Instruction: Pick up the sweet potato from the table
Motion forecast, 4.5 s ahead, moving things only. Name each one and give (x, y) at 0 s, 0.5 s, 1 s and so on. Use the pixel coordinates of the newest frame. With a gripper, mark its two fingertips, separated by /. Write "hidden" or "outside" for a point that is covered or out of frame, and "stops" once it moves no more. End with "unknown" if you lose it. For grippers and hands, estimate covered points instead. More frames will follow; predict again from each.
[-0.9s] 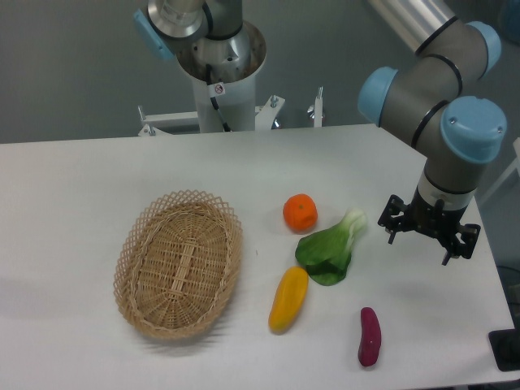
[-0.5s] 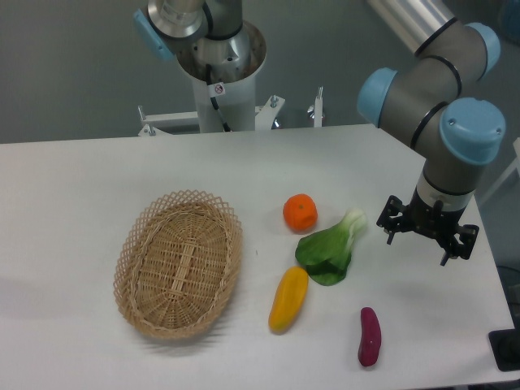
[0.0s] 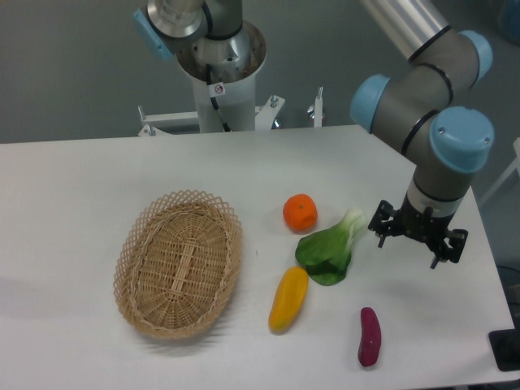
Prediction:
purple sweet potato: (370, 336) (370, 336) (370, 336) (370, 336) (370, 336) (368, 336) (370, 334) (364, 312) (354, 283) (344, 255)
gripper: (431, 260)/(383, 240) (419, 281)/(371, 265) (406, 317)/(358, 307) (396, 333)/(350, 324) (390, 338)/(344, 330) (382, 341)/(355, 336) (384, 341)/(362, 335) (389, 332)/(370, 327) (371, 298)/(351, 292) (355, 263)/(335, 255)

